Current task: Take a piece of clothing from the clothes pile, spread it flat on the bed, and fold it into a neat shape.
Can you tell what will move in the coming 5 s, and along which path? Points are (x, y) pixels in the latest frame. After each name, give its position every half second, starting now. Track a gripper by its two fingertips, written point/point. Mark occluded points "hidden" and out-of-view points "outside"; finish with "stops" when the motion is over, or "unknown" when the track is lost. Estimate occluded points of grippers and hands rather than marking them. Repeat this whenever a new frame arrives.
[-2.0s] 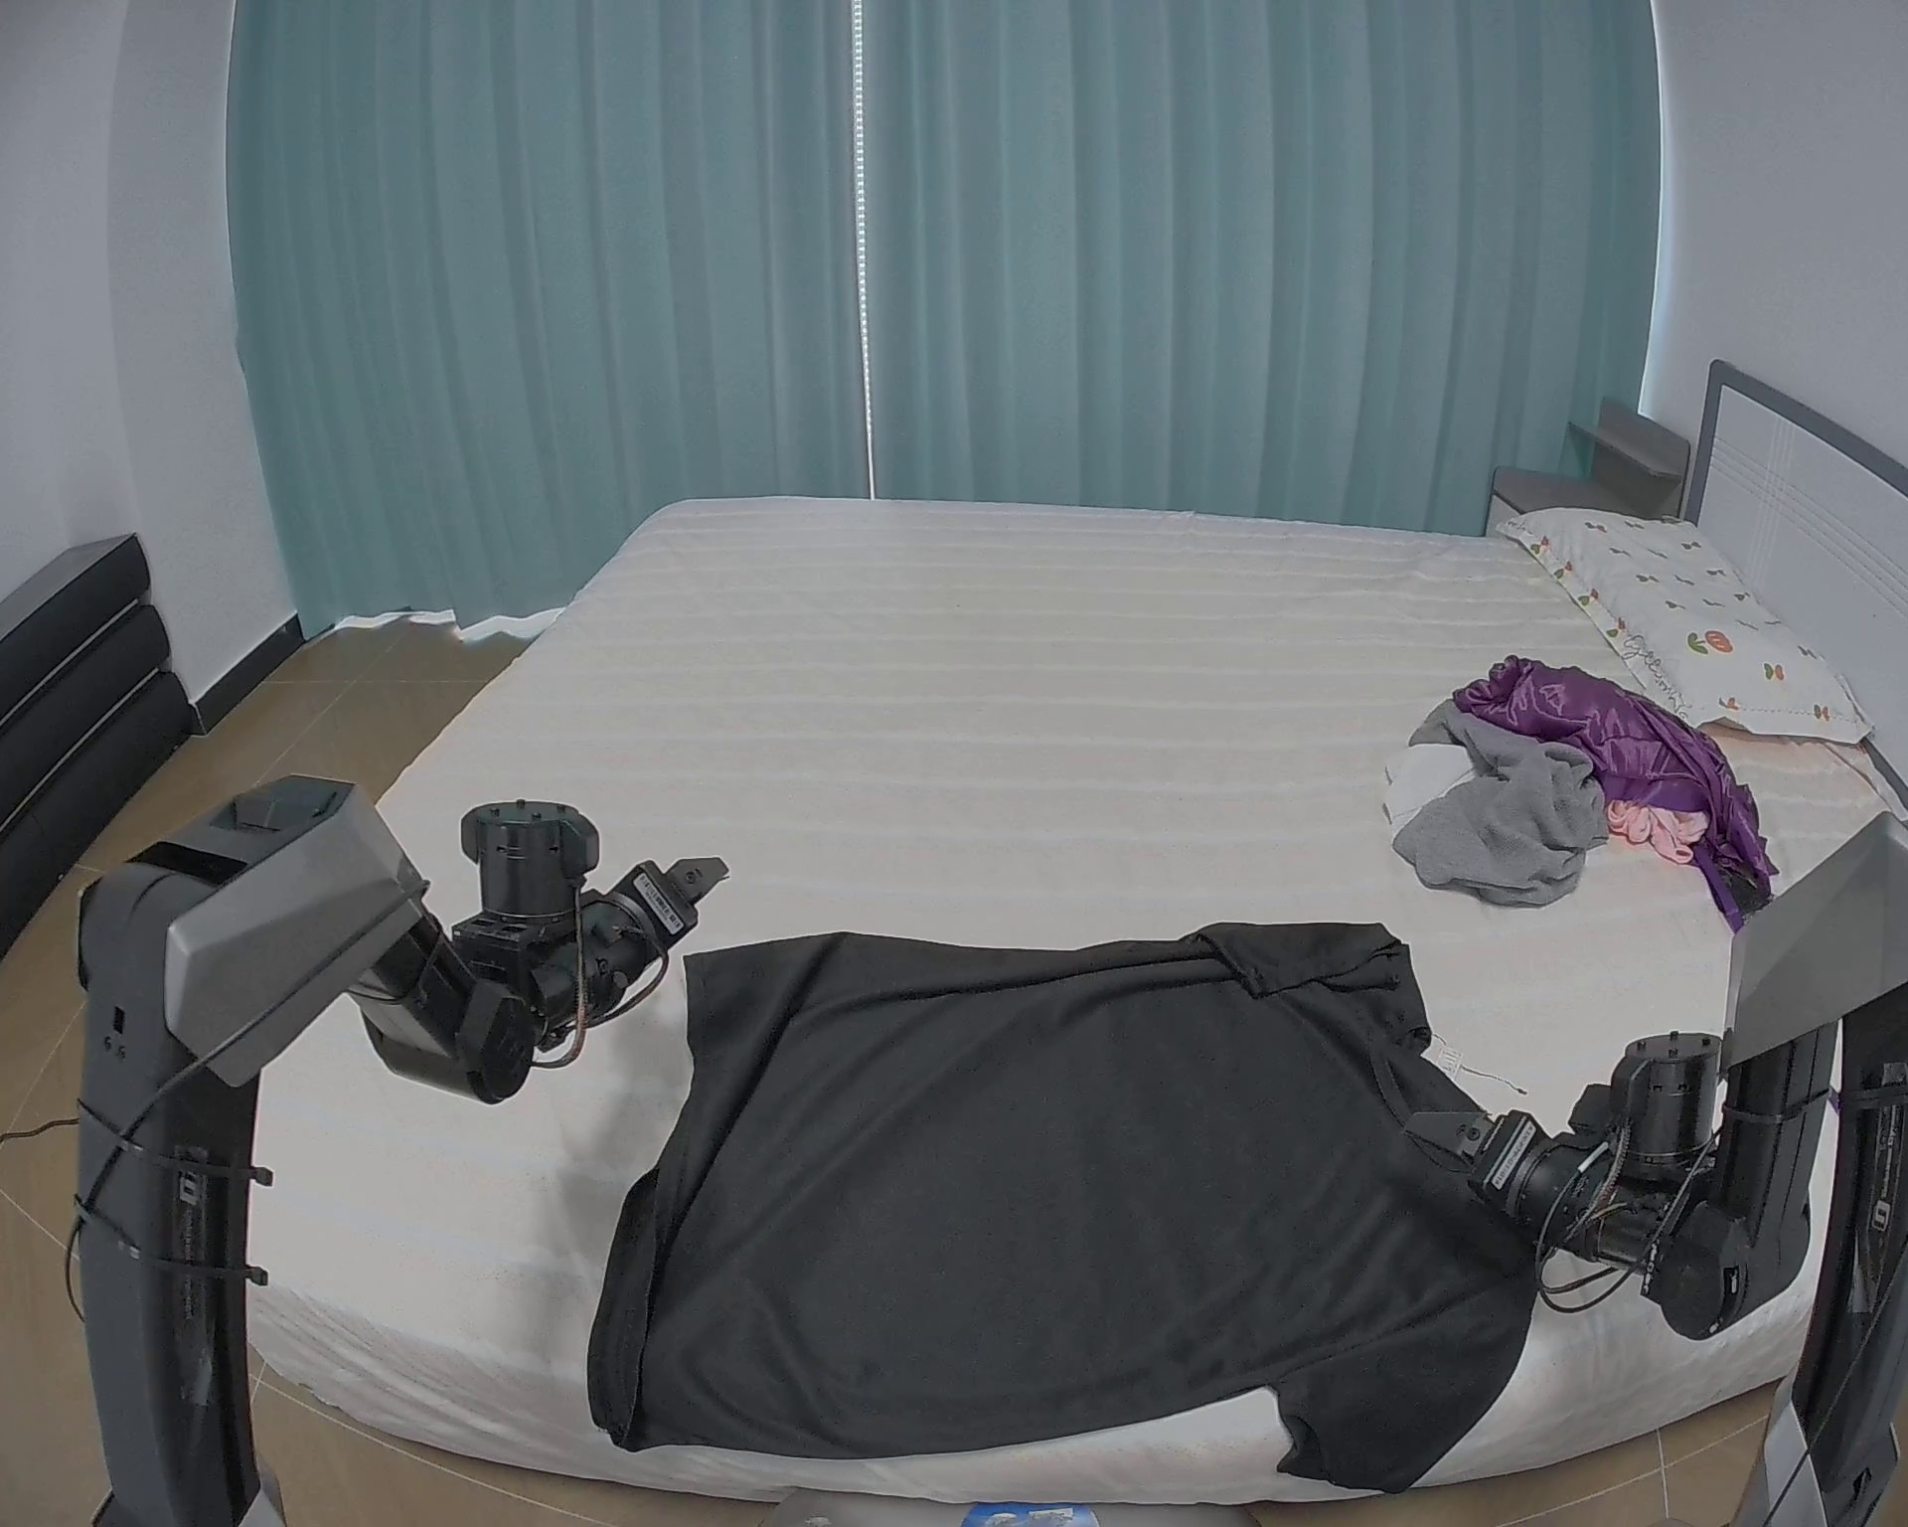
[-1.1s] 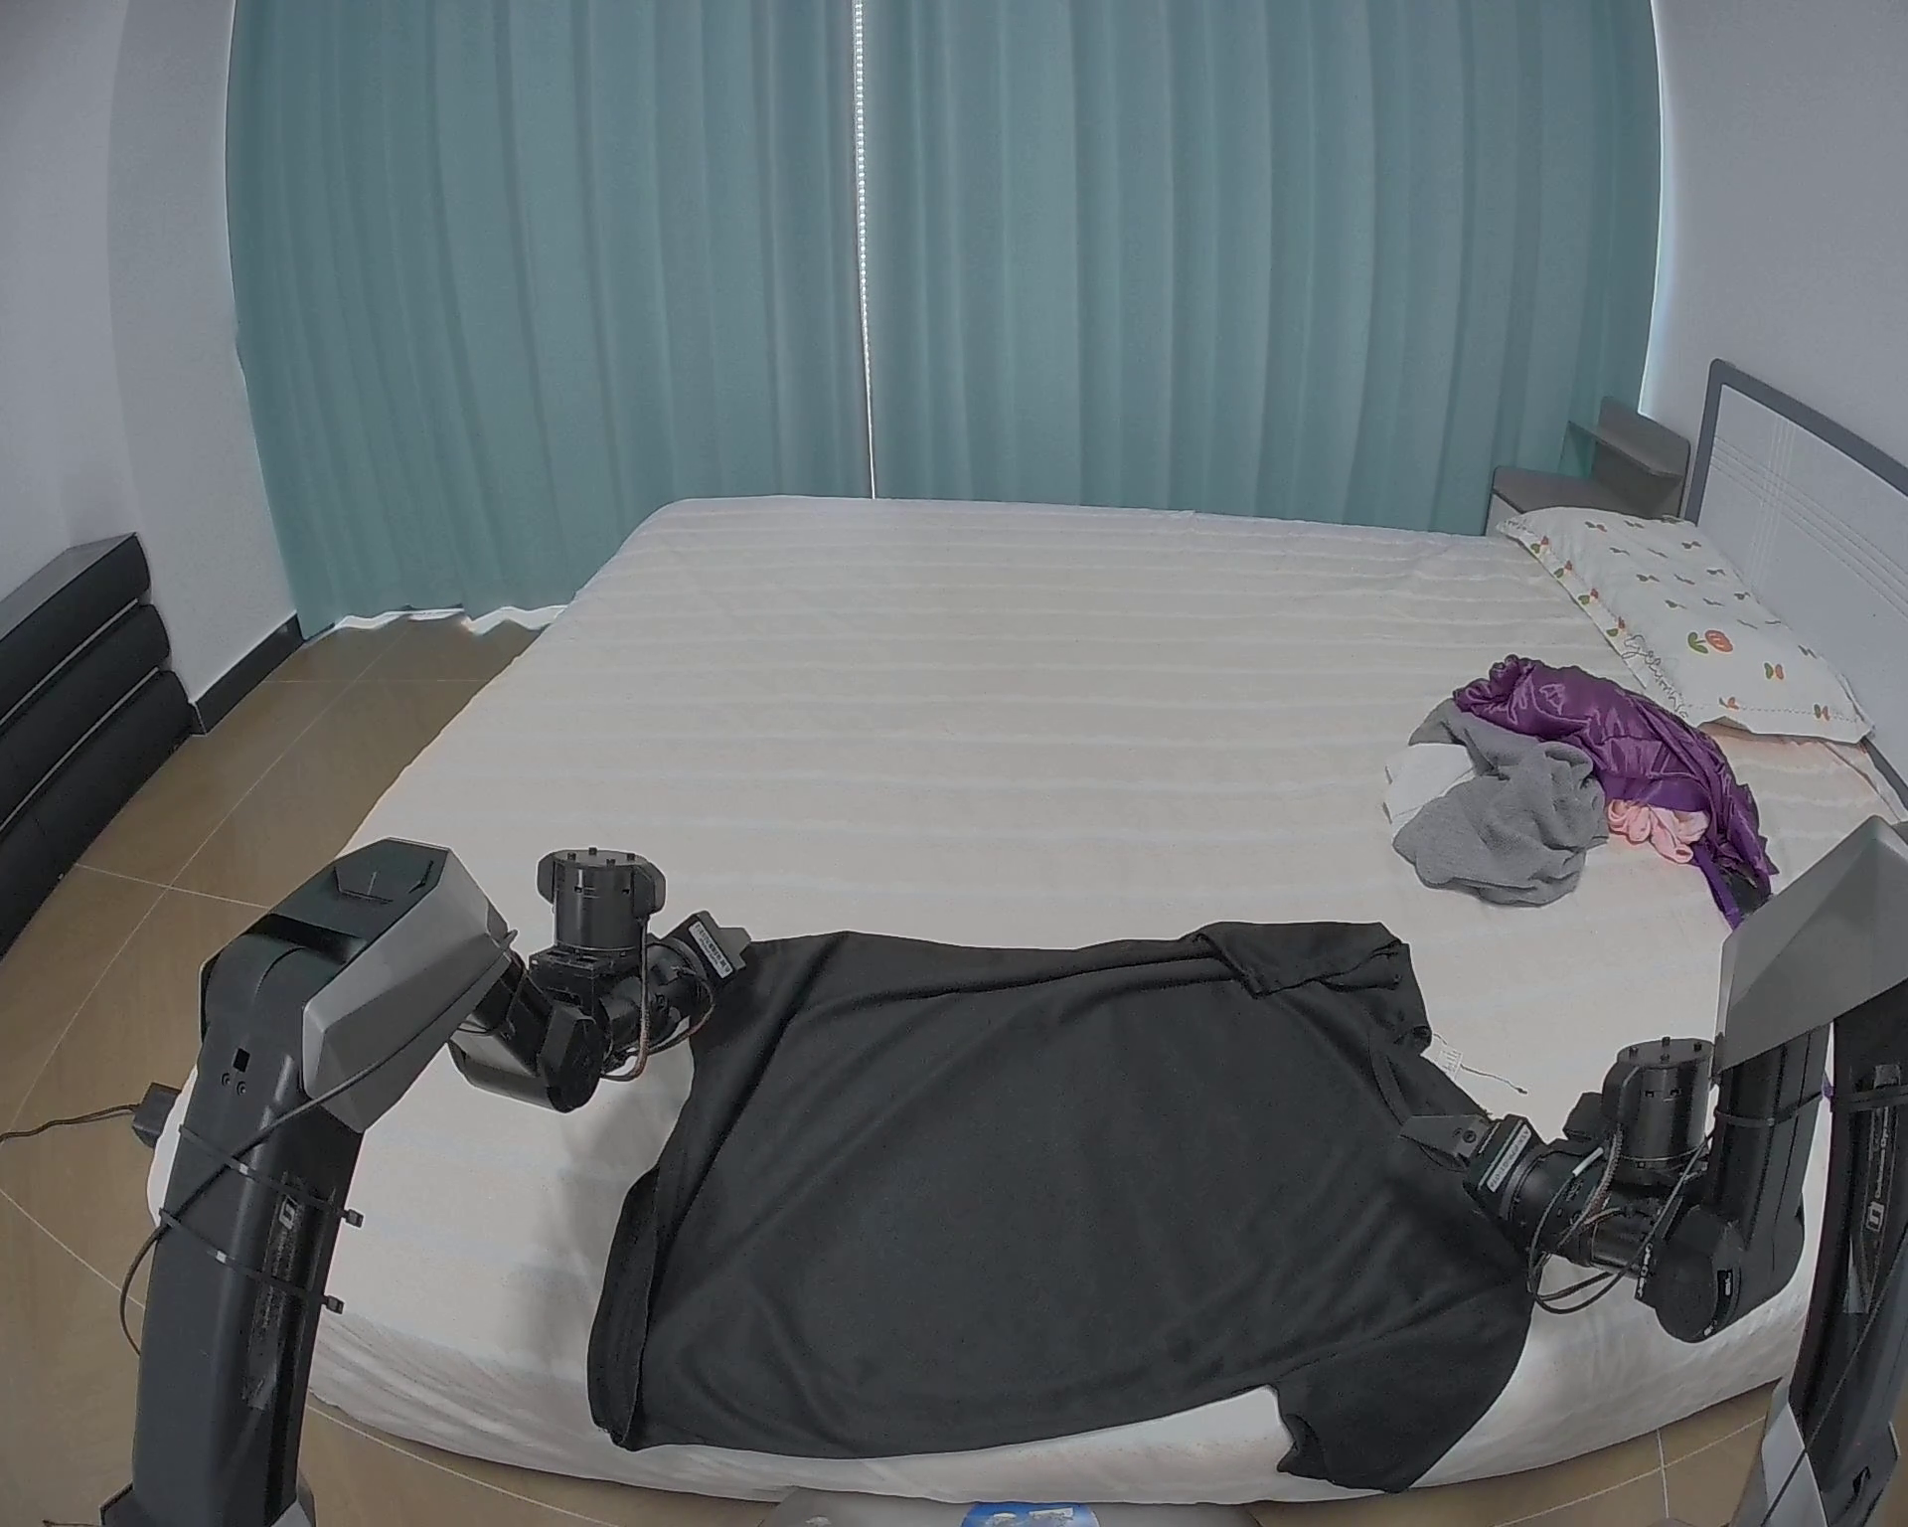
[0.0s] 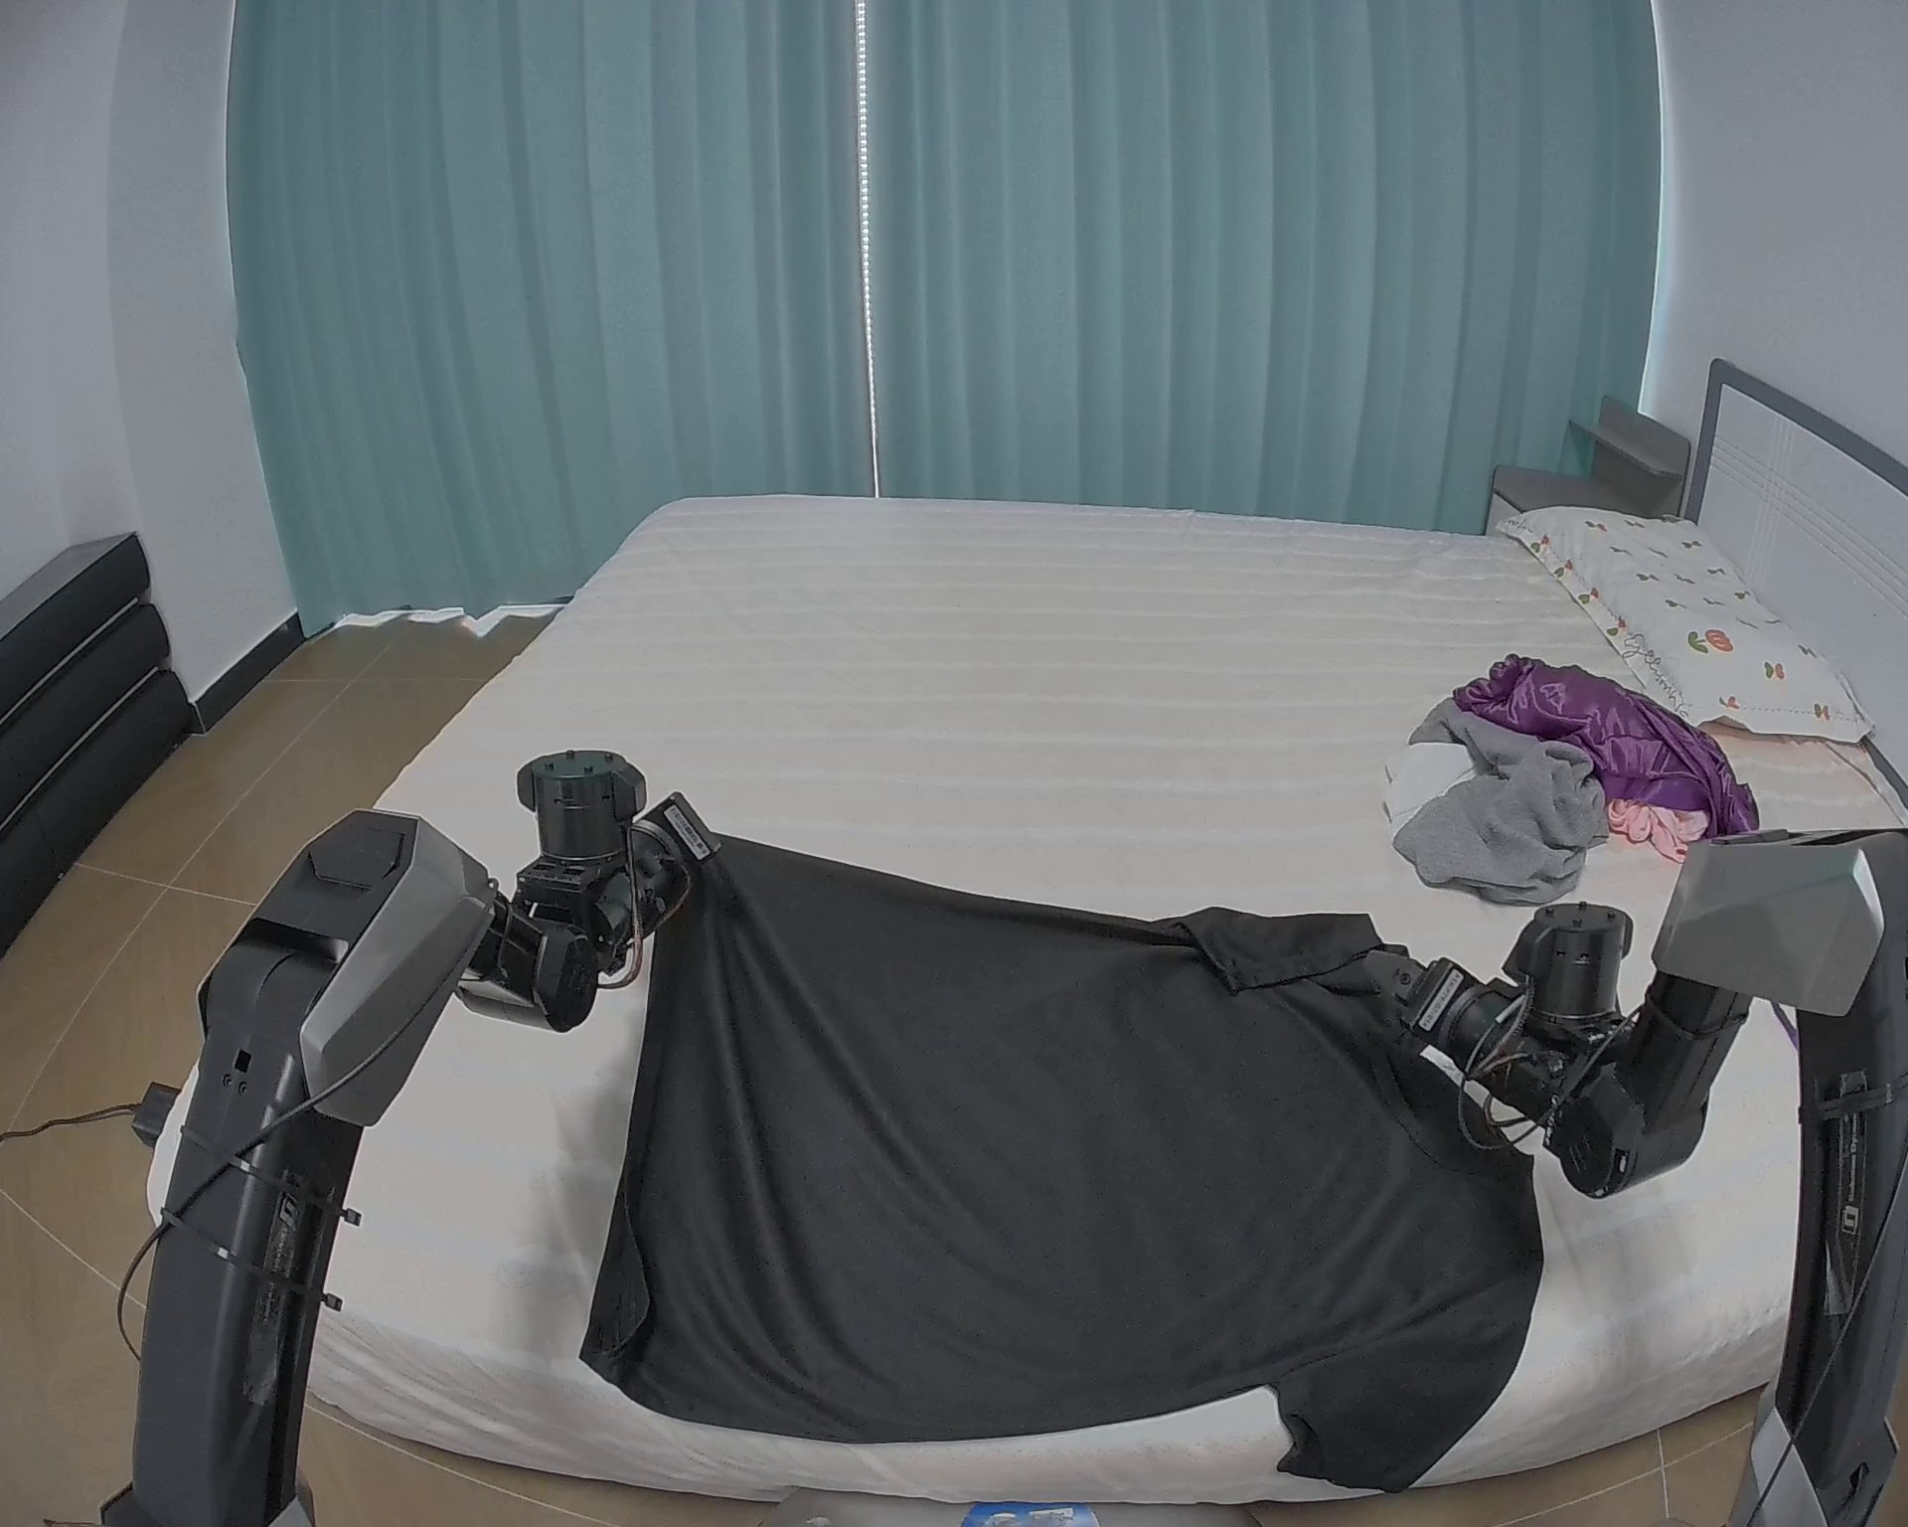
black T-shirt: (1052, 1163) (1029, 1139) (1029, 1143) (1033, 1146) (1038, 1140) (1049, 1119) (1063, 1104) (1067, 1130) stops
robot's left gripper: (669, 823)/(674, 819) (614, 782)/(620, 778) (612, 806)/(618, 802) (612, 817)/(617, 813) (618, 831)/(623, 827) (619, 817)/(624, 812) (642, 825)/(647, 821) (620, 882)/(702, 824) (585, 937)/(666, 874) (534, 1052)/(616, 977) (504, 1084)/(569, 989)
robot's right gripper: (1372, 964)/(1451, 1020) (1327, 922)/(1410, 975) (1325, 892)/(1407, 945) (1317, 910)/(1395, 961) (1349, 940)/(1353, 944) (1428, 854)/(1431, 859) (1446, 822)/(1449, 826) (1388, 851)/(1451, 913) (1401, 902)/(1468, 973) (1365, 939)/(1430, 1022) (1306, 883)/(1373, 969)

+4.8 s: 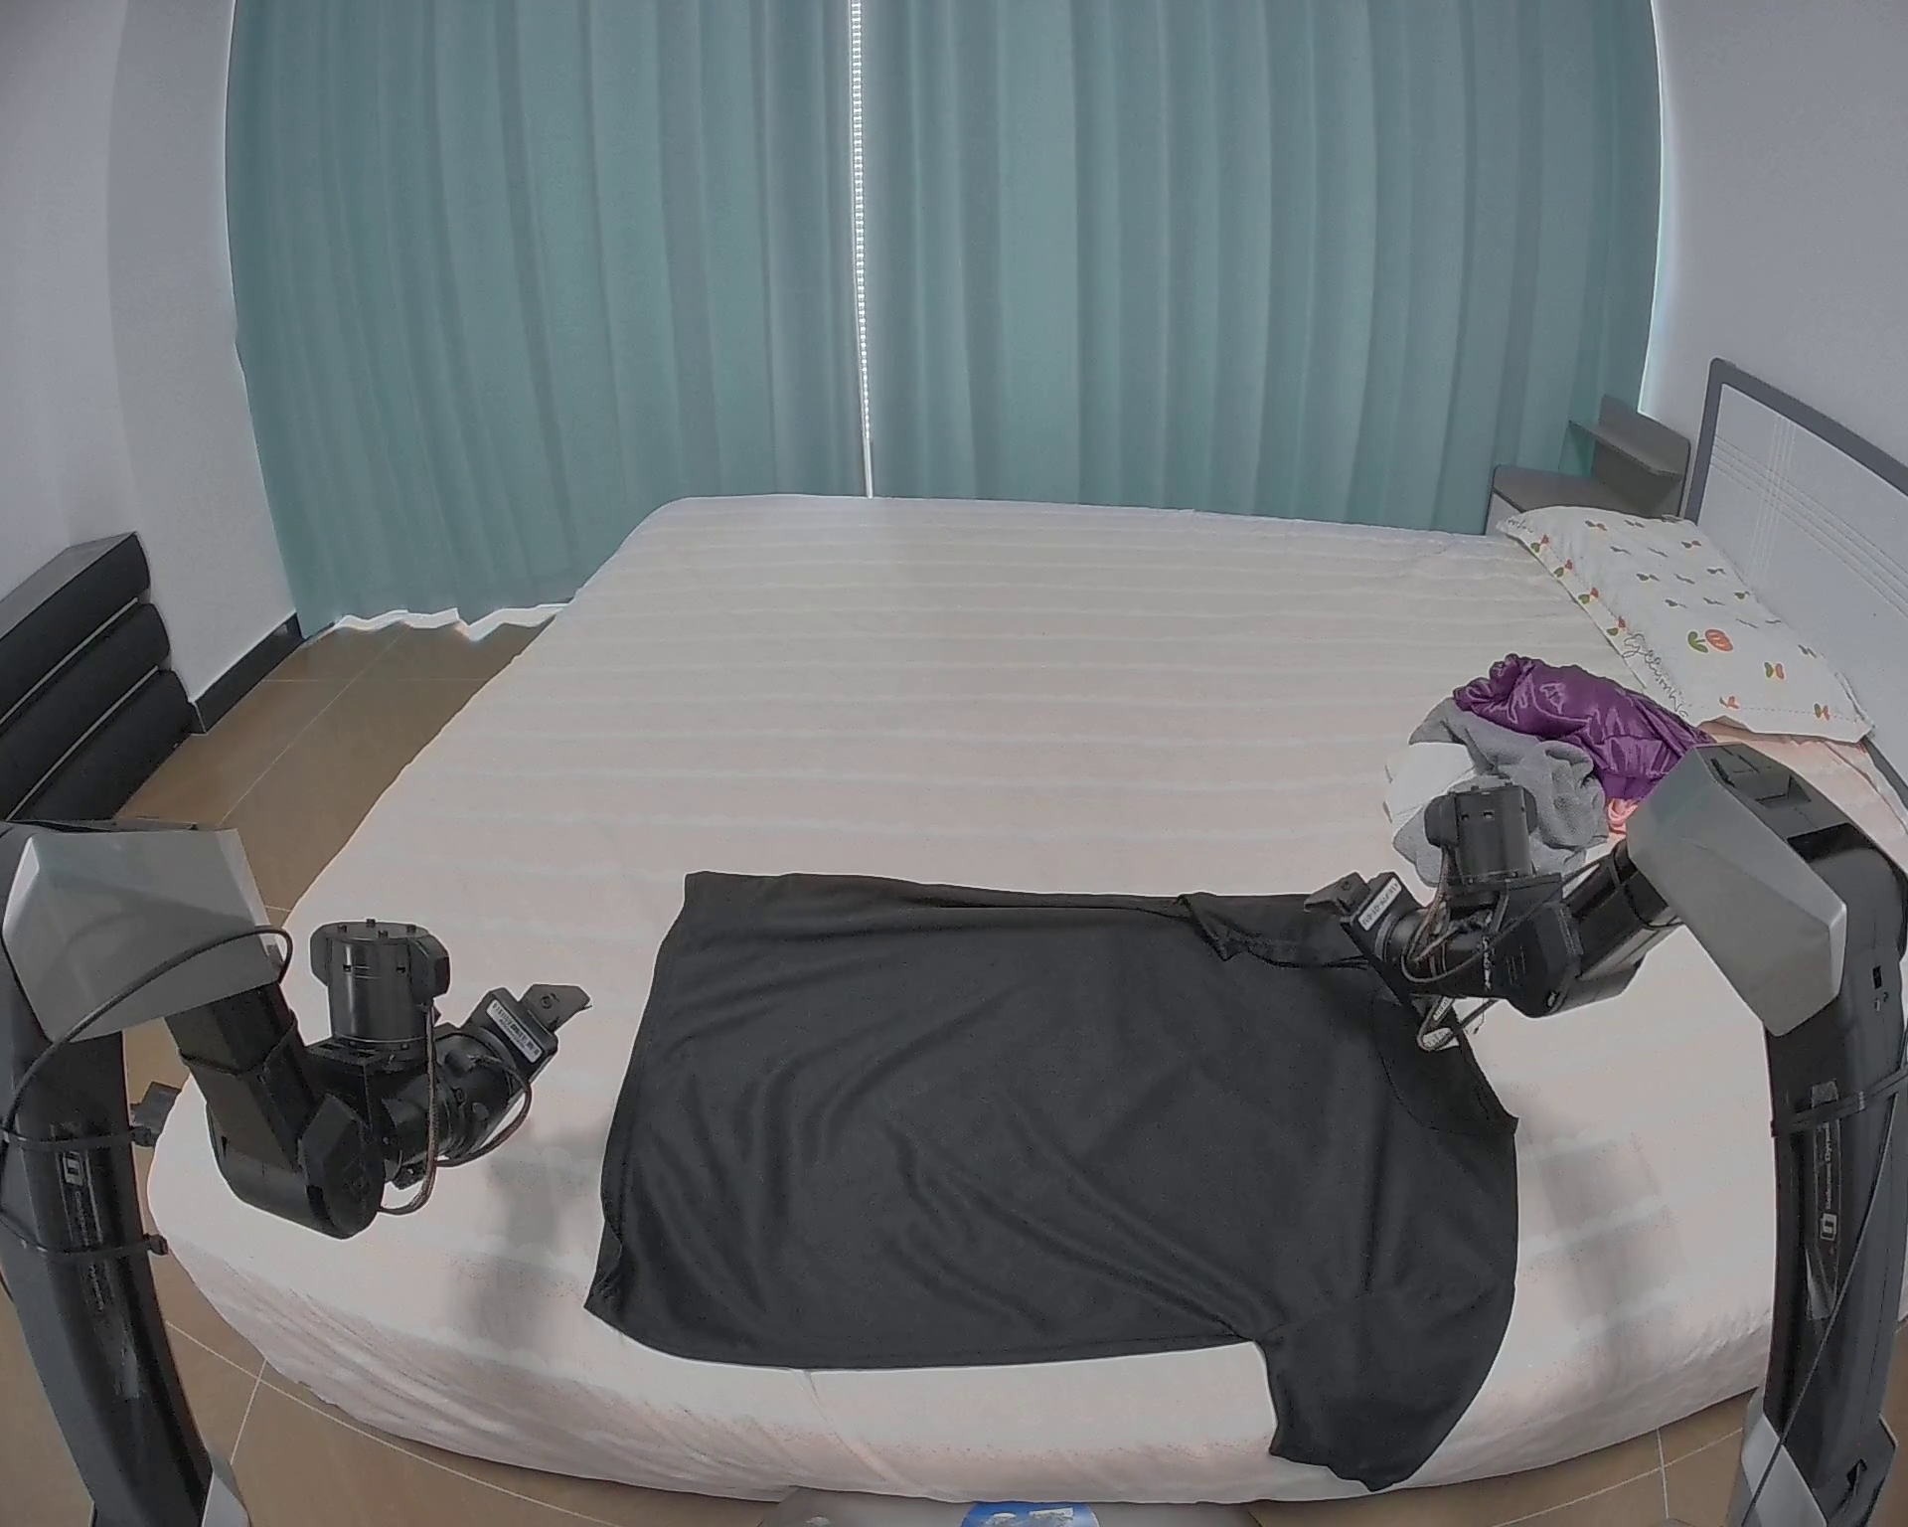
black T-shirt: (1067, 1130) (1067, 1130) (1067, 1130) (1069, 1123) (1070, 1118) (1070, 1118) (1070, 1117) (1070, 1091) (1042, 1081) (993, 1083) (993, 1091)
robot's left gripper: (508, 1085)/(581, 996) (491, 1106)/(552, 1009) (488, 1125)/(550, 1028) (492, 1131)/(554, 1035) (492, 1134)/(554, 1038) (499, 1135)/(562, 1040) (515, 1158)/(581, 1066) (524, 1170)/(592, 1079) (537, 1168)/(607, 1077) (499, 1210)/(581, 1128) (488, 1270)/(583, 1204)
robot's right gripper: (1319, 907)/(1386, 993) (1291, 883)/(1357, 966) (1267, 877)/(1329, 958) (1307, 721)/(1355, 800) (1306, 805)/(1363, 877) (1342, 886)/(1403, 964) (1397, 1021)/(1465, 1103) (1415, 1096)/(1475, 1180) (1395, 1140)/(1458, 1218) stops

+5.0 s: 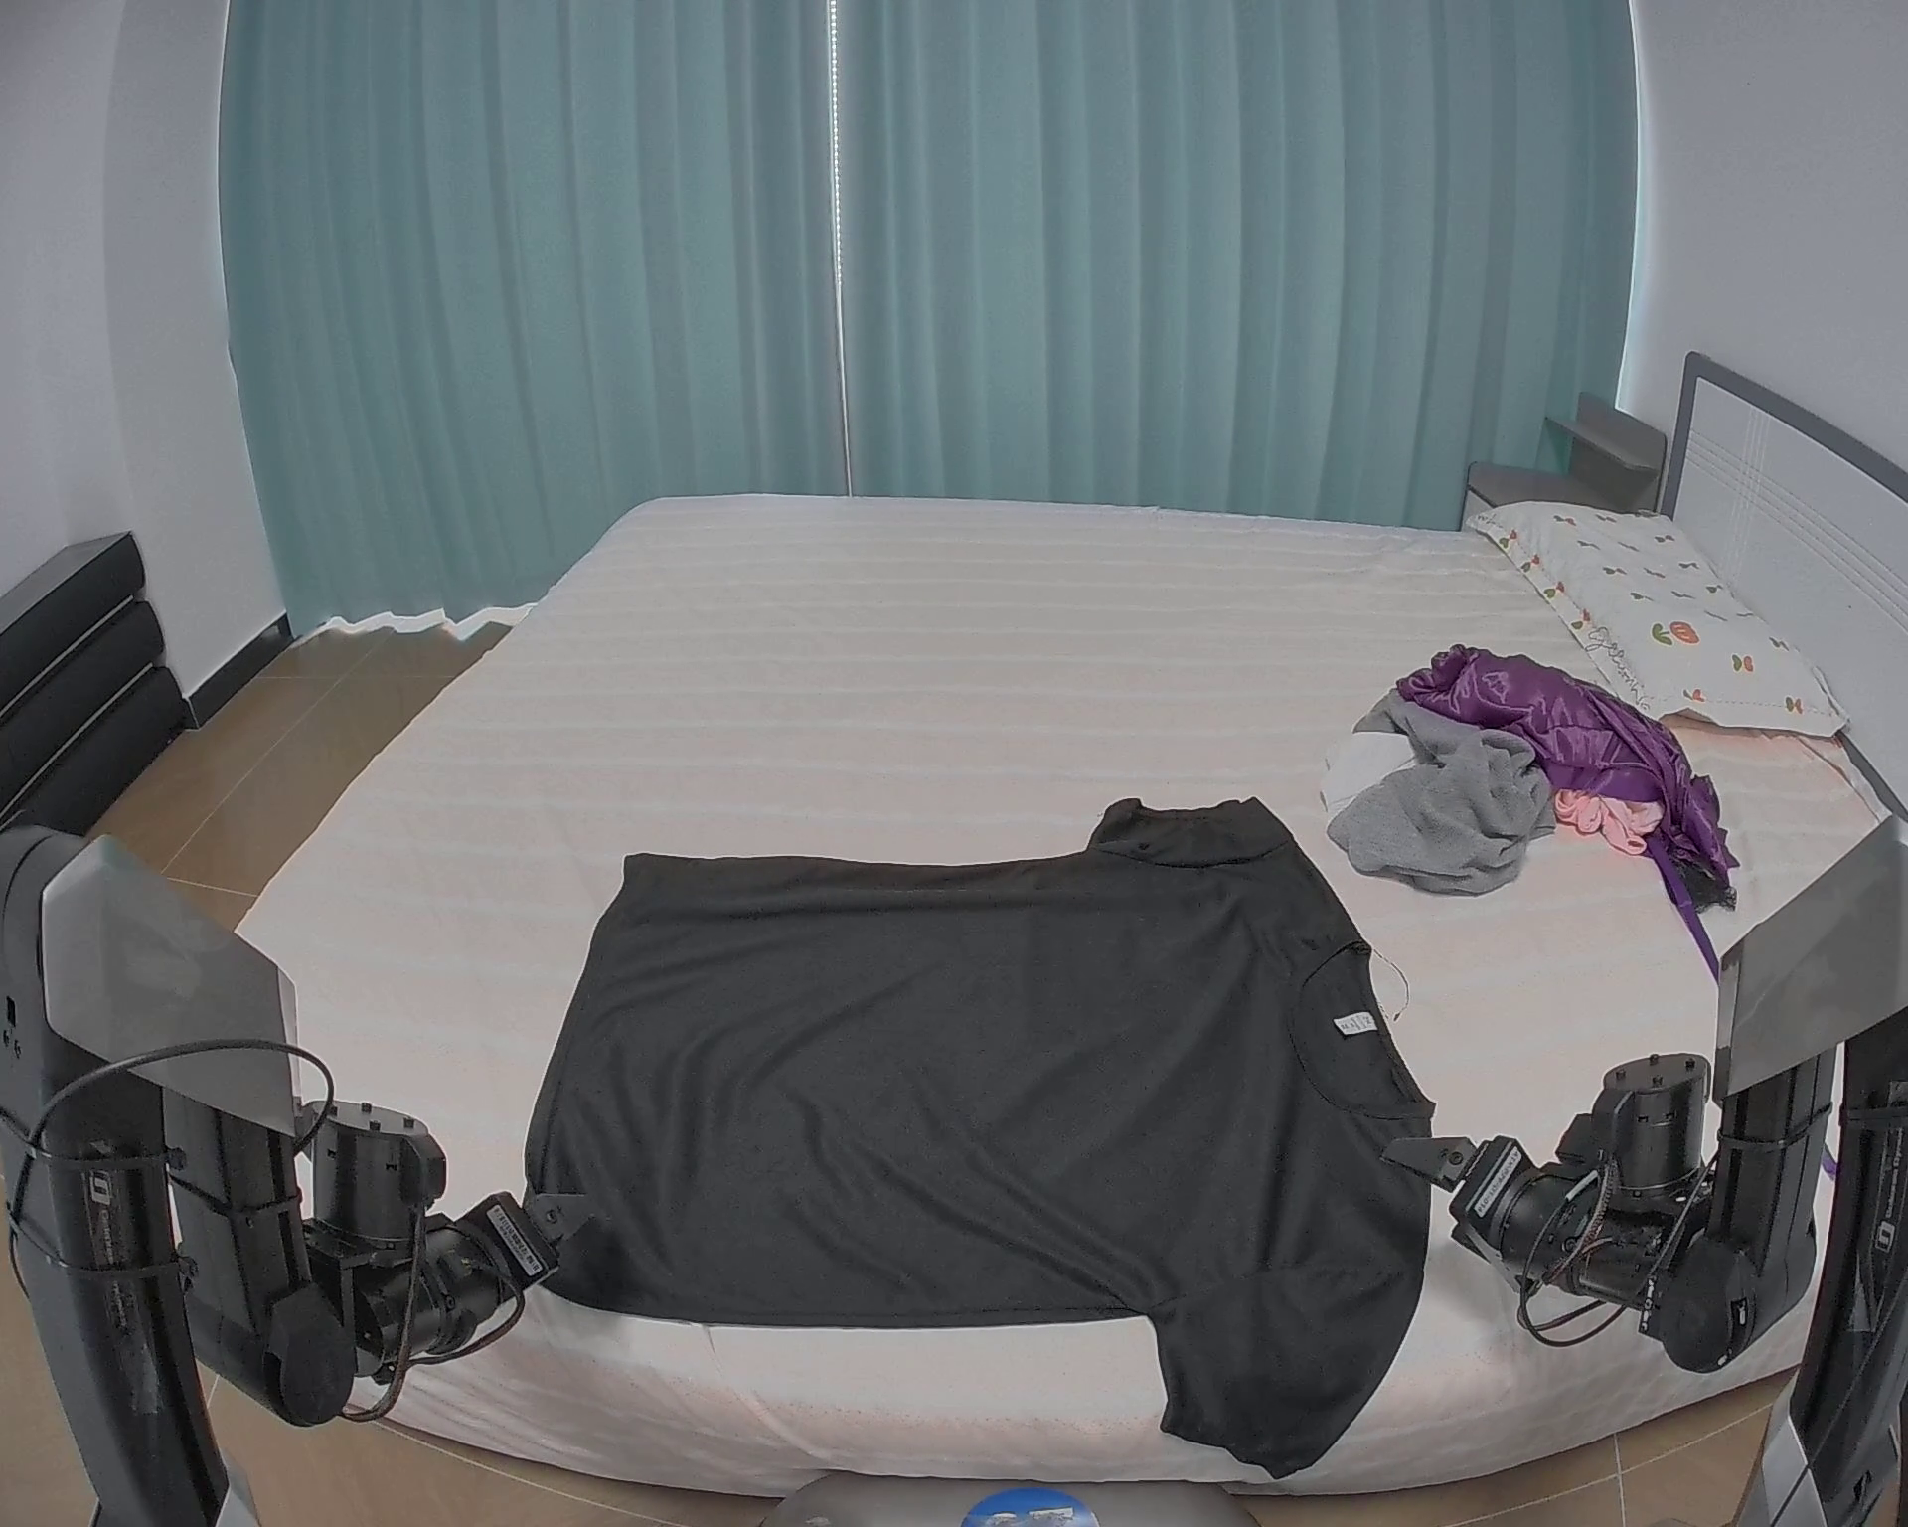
robot's left gripper: (488, 1270)/(583, 1204) (508, 1259)/(530, 1244) (487, 1276)/(492, 1272) (487, 1274)/(492, 1270) (487, 1273)/(493, 1269) (487, 1274)/(494, 1270) (488, 1275)/(494, 1272) (488, 1275)/(494, 1272) (481, 1291)/(487, 1288) (475, 1303)/(481, 1301) (476, 1336)/(483, 1334)
robot's right gripper: (1393, 1153)/(1459, 1230) (1389, 1168)/(1458, 1240) (1363, 1213)/(1445, 1268) (1352, 1212)/(1419, 1251) (1395, 1168)/(1400, 1171) (1366, 1134)/(1420, 1164) (1332, 1241)/(1422, 1262) (1327, 1268)/(1367, 1274) (1414, 1277)/(1419, 1278) (1429, 1363)/(1435, 1363) (1430, 1368)/(1436, 1368)

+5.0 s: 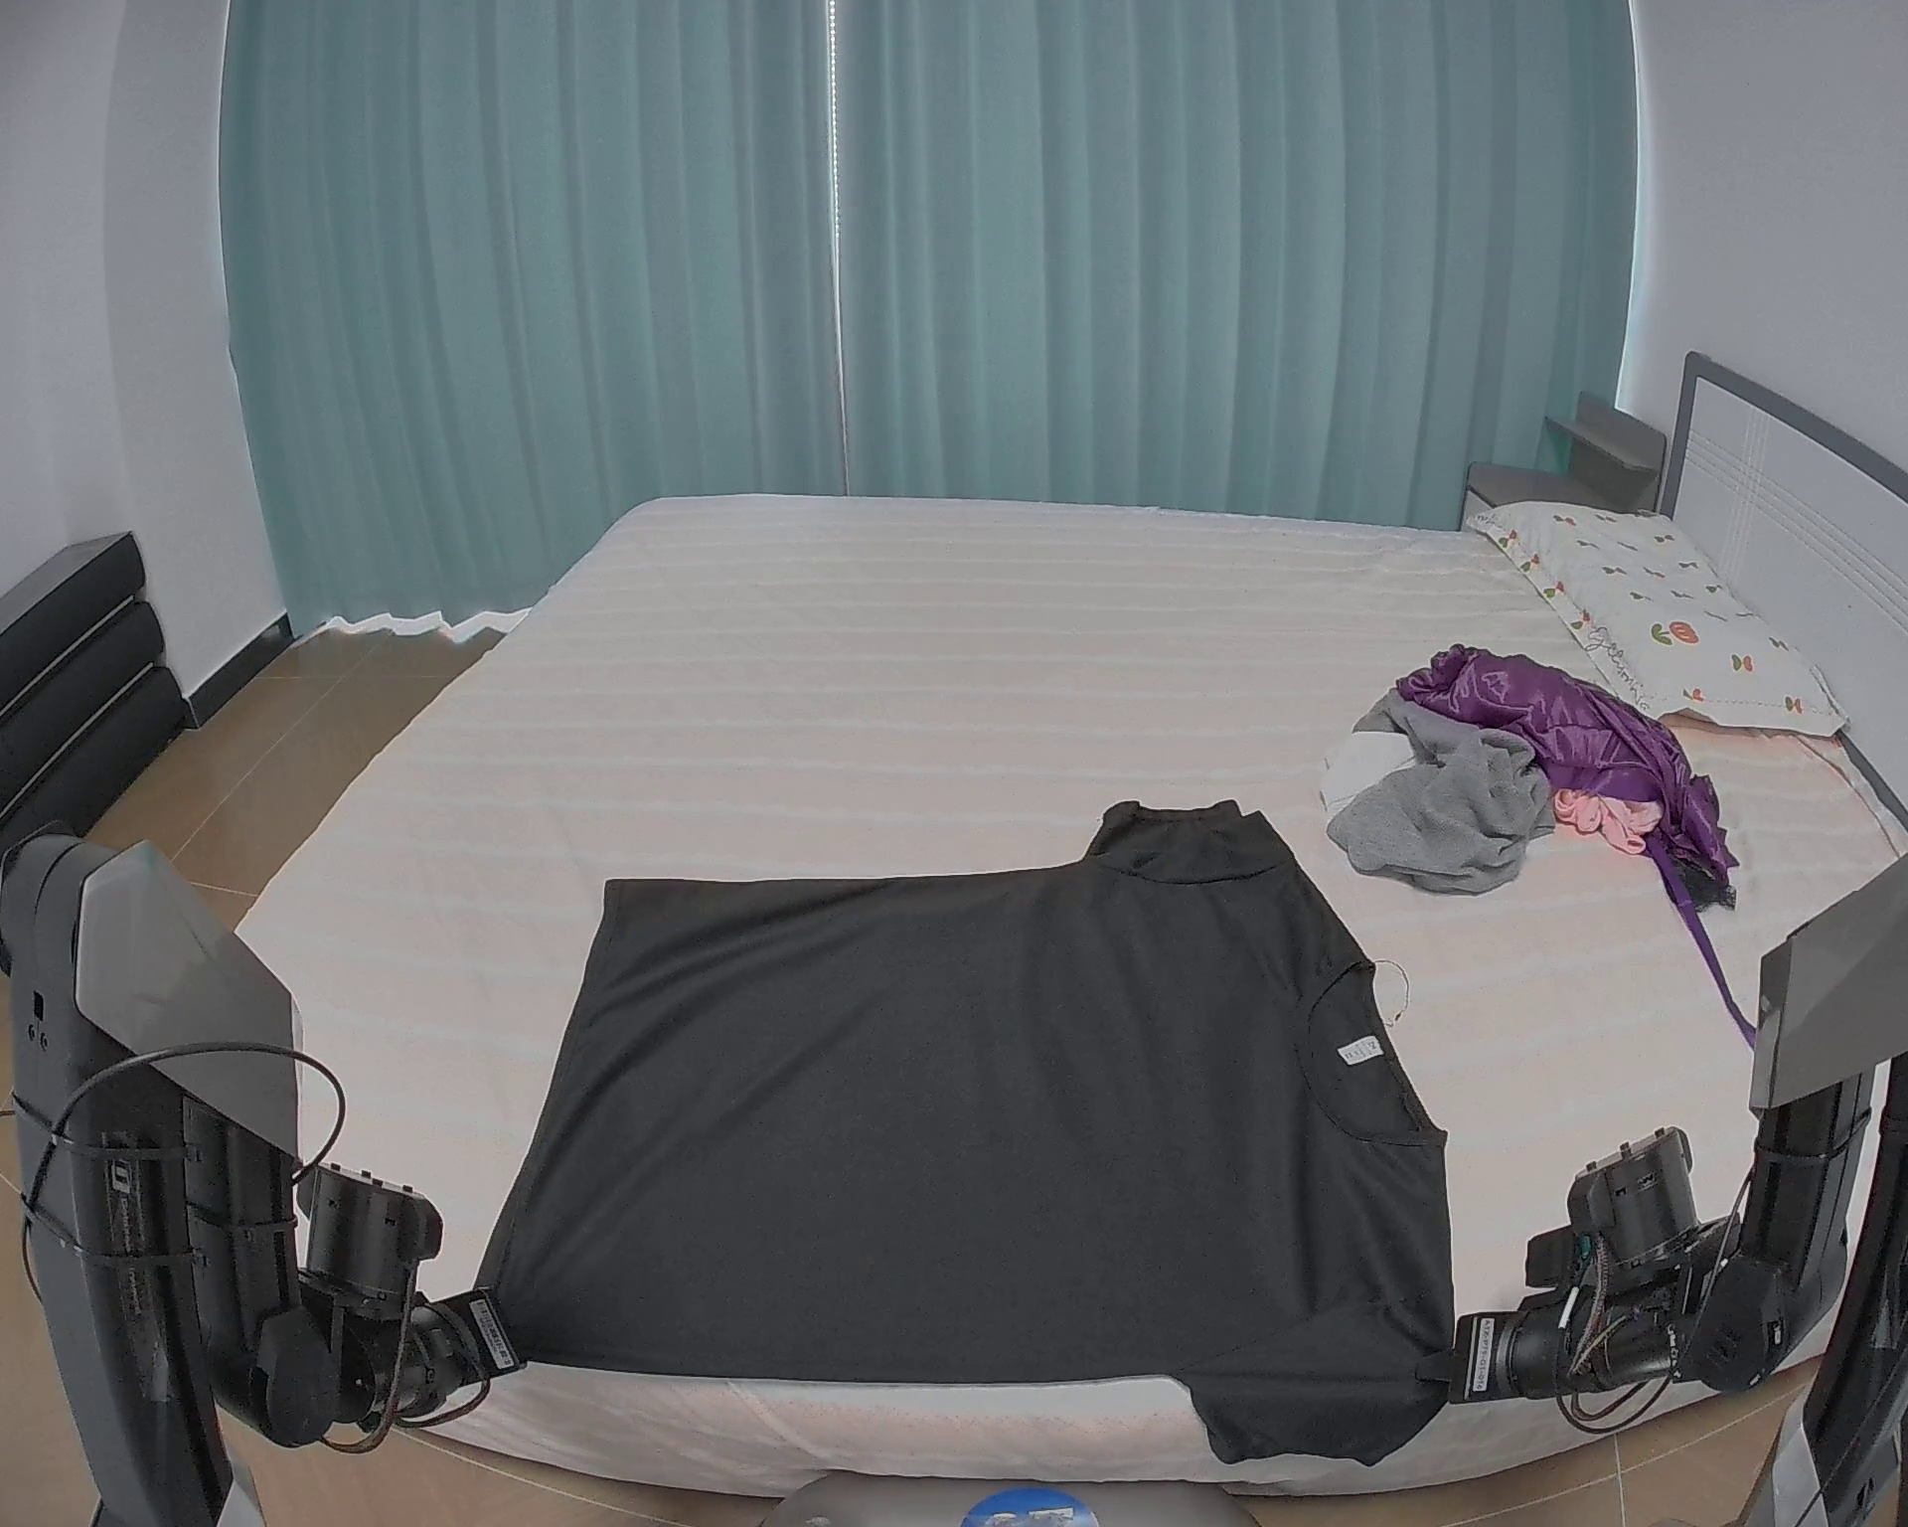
black T-shirt: (990, 1124) (990, 1124) (990, 1127) (990, 1127) (1008, 1131) (1060, 1145) (1064, 1178) stops
robot's left gripper: (476, 1336)/(483, 1334) (480, 1319)/(487, 1317) (465, 1317)/(513, 1301) (423, 1263)/(524, 1208) (415, 1247)/(508, 1184) (435, 1233)/(523, 1161) (477, 1136)/(561, 1063) (563, 963)/(642, 888) (640, 893)/(717, 825) (654, 909)/(730, 845) (666, 920)/(715, 884)
robot's right gripper: (1430, 1368)/(1436, 1368) (1427, 1351)/(1433, 1351) (1391, 1341)/(1457, 1345) (1390, 1276)/(1483, 1311) (1408, 1254)/(1497, 1294) (1403, 1192)/(1484, 1242) (1397, 1199)/(1478, 1251) (1397, 1198)/(1475, 1255) stops

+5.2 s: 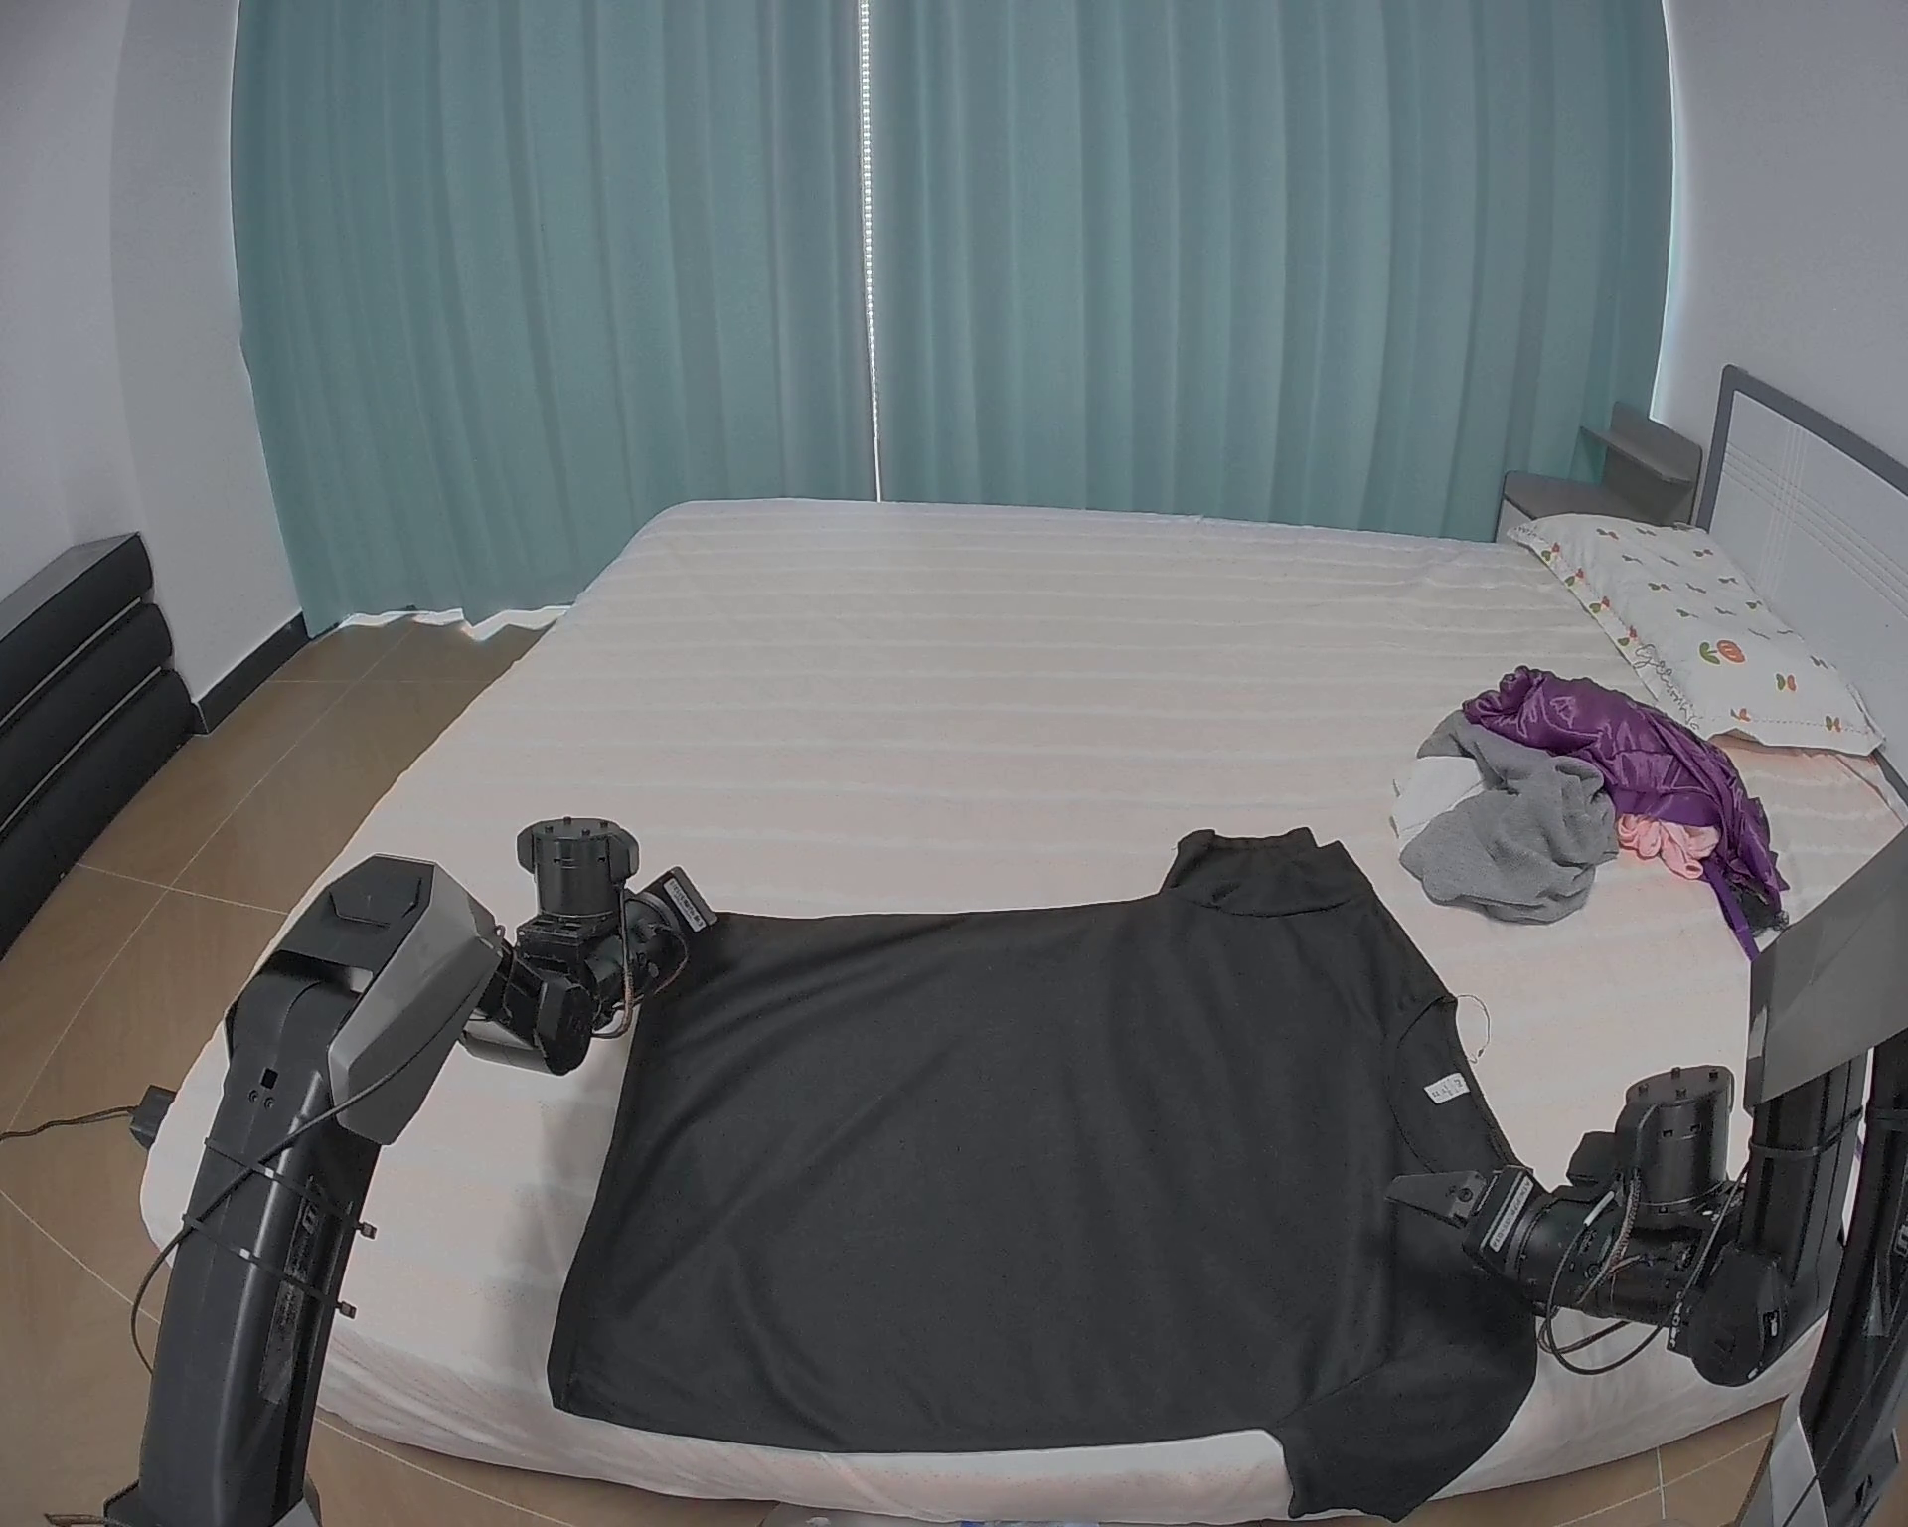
black T-shirt: (1064, 1178) (1062, 1173) (1059, 1170) (1060, 1172) (1061, 1175) (1061, 1175) (1061, 1175) (1061, 1175) (1058, 1124) (1043, 1117) (1029, 1113)
robot's left gripper: (682, 900)/(687, 897) (666, 881)/(670, 878) (654, 881)/(659, 878) (656, 895)/(660, 892) (620, 923)/(697, 863) (581, 949)/(652, 873) (534, 1049)/(610, 963) (527, 1207)/(609, 1117) (534, 1230)/(616, 1140) (544, 1238)/(628, 1147) (540, 1248)/(624, 1158)

